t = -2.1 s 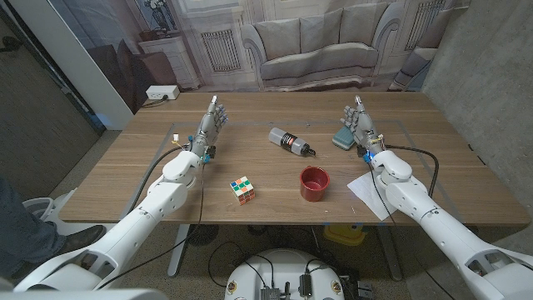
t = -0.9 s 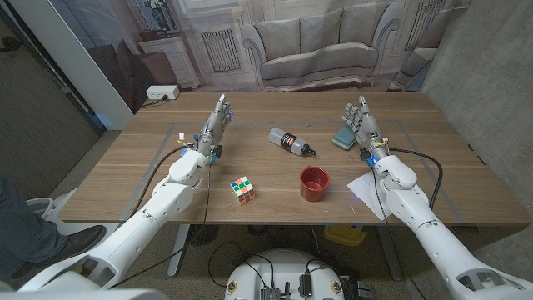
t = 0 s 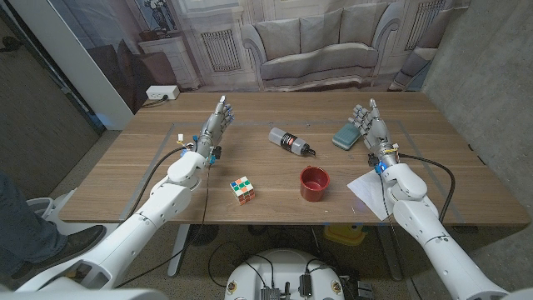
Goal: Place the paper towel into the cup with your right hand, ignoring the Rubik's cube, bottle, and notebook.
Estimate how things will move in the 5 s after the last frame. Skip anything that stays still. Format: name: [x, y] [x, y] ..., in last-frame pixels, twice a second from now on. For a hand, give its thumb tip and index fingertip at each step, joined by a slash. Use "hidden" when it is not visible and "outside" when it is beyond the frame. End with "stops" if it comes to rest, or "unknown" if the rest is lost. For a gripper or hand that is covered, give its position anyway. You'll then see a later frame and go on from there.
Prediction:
right hand: [371, 100]/[357, 107] [377, 102]/[361, 108] [382, 105]/[366, 110] [389, 107]/[371, 112] [394, 110]/[376, 113] [400, 113]/[381, 116] [406, 117]/[385, 119] [414, 123]/[391, 123] [417, 130]/[395, 129] [419, 136]/[399, 133] [421, 141]/[401, 138]

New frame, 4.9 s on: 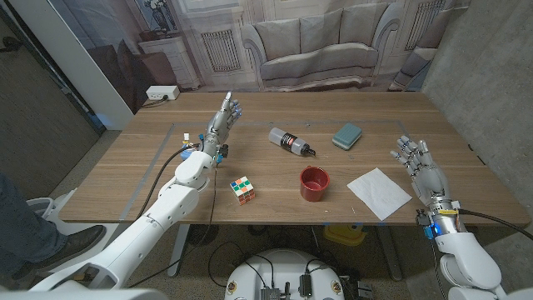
right hand: [421, 141]/[401, 137] [417, 144]/[399, 140] [409, 146]/[397, 139] [399, 147]/[395, 138] [386, 150]/[389, 140] [375, 154]/[385, 141] [368, 159]/[380, 143] [361, 165]/[375, 145] [355, 170]/[371, 147] [354, 173]/[369, 151] [352, 176]/[367, 156]

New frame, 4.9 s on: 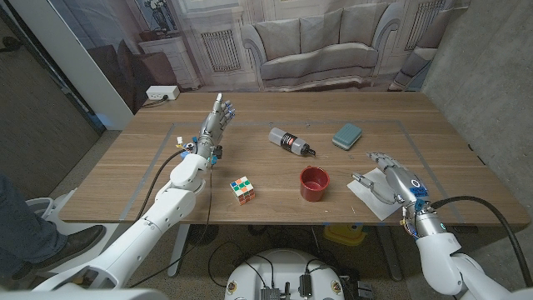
white paper towel: [379, 193] [379, 193] [379, 193] [379, 193] [379, 193] [379, 193] [379, 191] [380, 189] [381, 187] [381, 182] [382, 182]
right hand: [352, 175]/[367, 154] [353, 180]/[367, 162] [354, 183]/[371, 167] [355, 186]/[369, 171] [357, 189]/[370, 174] [359, 192]/[370, 176] [362, 191]/[372, 176] [366, 189]/[373, 176] [371, 187]/[374, 176] [375, 182]/[370, 172] [377, 182]/[371, 172]

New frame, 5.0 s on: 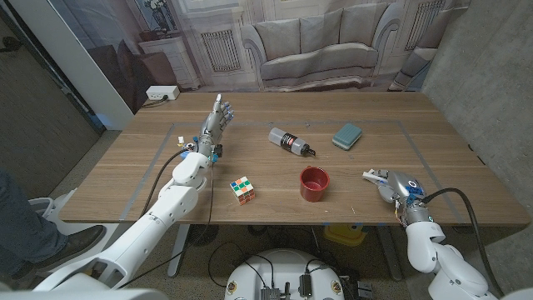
white paper towel: [382, 182] [382, 182] [383, 178] [384, 170] [383, 163] [379, 159] [371, 158] [361, 157] [353, 155] [344, 154] [334, 153]
left hand: [219, 95]/[229, 104] [219, 96]/[229, 105] [219, 94]/[229, 103] [219, 91]/[229, 101] [218, 87]/[228, 97] [217, 86]/[227, 97] [215, 86]/[226, 96] stops
right hand: [377, 182]/[371, 172] [377, 182]/[372, 172] [378, 177]/[373, 168] [379, 168]/[373, 160] [380, 161]/[372, 152] [376, 157]/[369, 150] [370, 157]/[361, 150] [361, 157]/[351, 149] [353, 155]/[342, 148] [344, 153]/[333, 147] [336, 152]/[323, 147]

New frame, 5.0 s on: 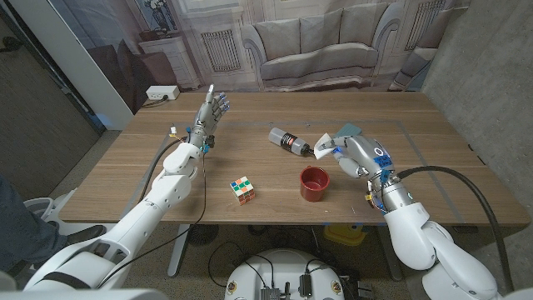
white paper towel: [334, 153] [325, 156] [317, 159] [316, 164] [318, 169] [319, 173] [321, 176] stops
right hand: [336, 152]/[323, 147] [326, 154]/[314, 150] [317, 157]/[306, 155] [315, 163]/[305, 160] [316, 168]/[307, 165] [317, 171]/[309, 168] [317, 174]/[310, 171] [318, 176]/[311, 173] stops

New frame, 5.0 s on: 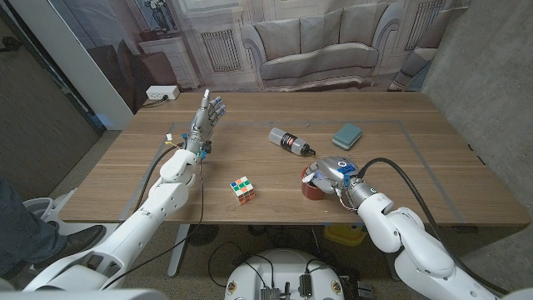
white paper towel: [320, 178] [319, 176] [318, 175] [317, 174] [322, 180] [324, 184] [324, 181] [325, 178] [326, 180] [329, 187] [331, 193]
right hand: [314, 178]/[309, 172] [310, 178]/[308, 171] [308, 177]/[307, 169] [307, 177]/[306, 167] [306, 177]/[304, 162] [306, 176]/[303, 157] [305, 170]/[301, 154] [304, 164]/[299, 151] [299, 160]/[295, 147] [292, 158]/[290, 144] [285, 155]/[284, 141]

